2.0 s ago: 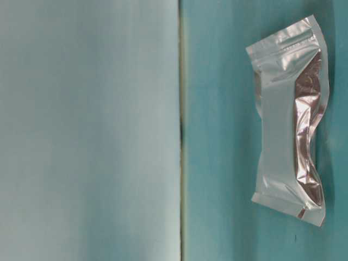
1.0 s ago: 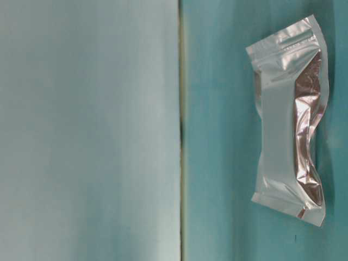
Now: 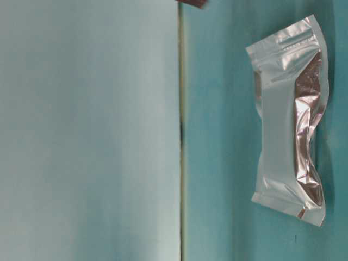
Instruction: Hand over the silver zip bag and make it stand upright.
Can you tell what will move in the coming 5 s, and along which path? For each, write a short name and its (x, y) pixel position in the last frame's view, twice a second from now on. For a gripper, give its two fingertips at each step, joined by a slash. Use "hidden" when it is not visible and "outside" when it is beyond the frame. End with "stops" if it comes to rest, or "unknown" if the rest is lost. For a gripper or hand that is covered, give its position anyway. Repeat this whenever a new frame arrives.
silver zip bag: (290, 121) (290, 121) (290, 121) (290, 121) (290, 121) (290, 122) (285, 121) (261, 117) (237, 114) (206, 103) (185, 100)
left gripper: (204, 4)/(237, 0) (229, 33)/(263, 0) (251, 58)/(284, 19) (262, 82)/(287, 37) (266, 82)/(282, 46) (283, 64)/(286, 60) (277, 64)/(279, 62) (228, 75)/(230, 71) (178, 85)/(181, 80) (135, 94)/(136, 90) (118, 102)/(119, 99)

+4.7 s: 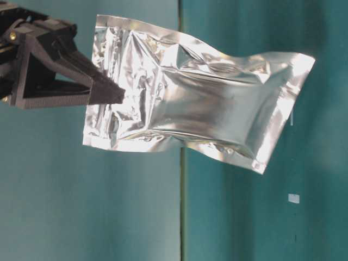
silver zip bag: (192, 95) (179, 104) (173, 104) (178, 107) (188, 112) (195, 114) (197, 110) (202, 106) (204, 107) stops
left gripper: (122, 97)/(123, 94) (115, 106)/(116, 102) (114, 105)/(114, 103) (121, 108)/(121, 106) (132, 113)/(131, 112) (140, 116)/(139, 114) (142, 112)/(141, 111) (149, 109)/(148, 108) (151, 110)/(150, 109) (153, 112)/(152, 111) (155, 112)/(154, 111)
right gripper: outside (71, 260)/(67, 247) (109, 258)/(103, 241) (153, 248)/(143, 230) (166, 239)/(154, 224) (166, 236)/(154, 222) (167, 231)/(155, 217) (187, 213)/(171, 203) (219, 188)/(199, 183) (235, 164)/(215, 164) (247, 140)/(227, 144)

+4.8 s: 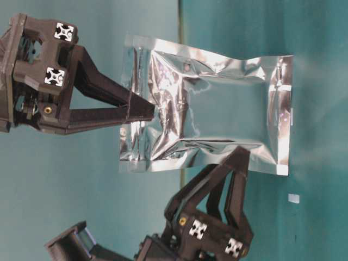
silver zip bag: (206, 108) (207, 108) (208, 108) (209, 108) (211, 109) stops
left gripper: (154, 113)/(153, 111) (156, 112)/(155, 111) (157, 112)/(156, 110) (160, 112)/(159, 111) (164, 112)/(163, 111) (167, 112)/(166, 111) (147, 97)/(147, 95) (128, 82)/(128, 79) (108, 68)/(110, 63) (97, 56)/(99, 46) (85, 44)/(88, 29)
right gripper: (245, 149)/(224, 152) (251, 127)/(230, 133) (257, 105)/(237, 114) (259, 102)/(242, 110) (260, 105)/(247, 111) (261, 108)/(251, 112) stops

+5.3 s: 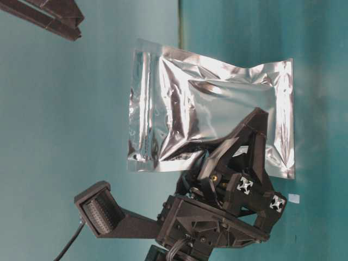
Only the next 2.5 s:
left gripper: (78, 36)/(82, 20) (85, 31)/(90, 11) (89, 28)/(96, 5) (91, 28)/(98, 5) (93, 27)/(100, 4) (94, 27)/(101, 3)

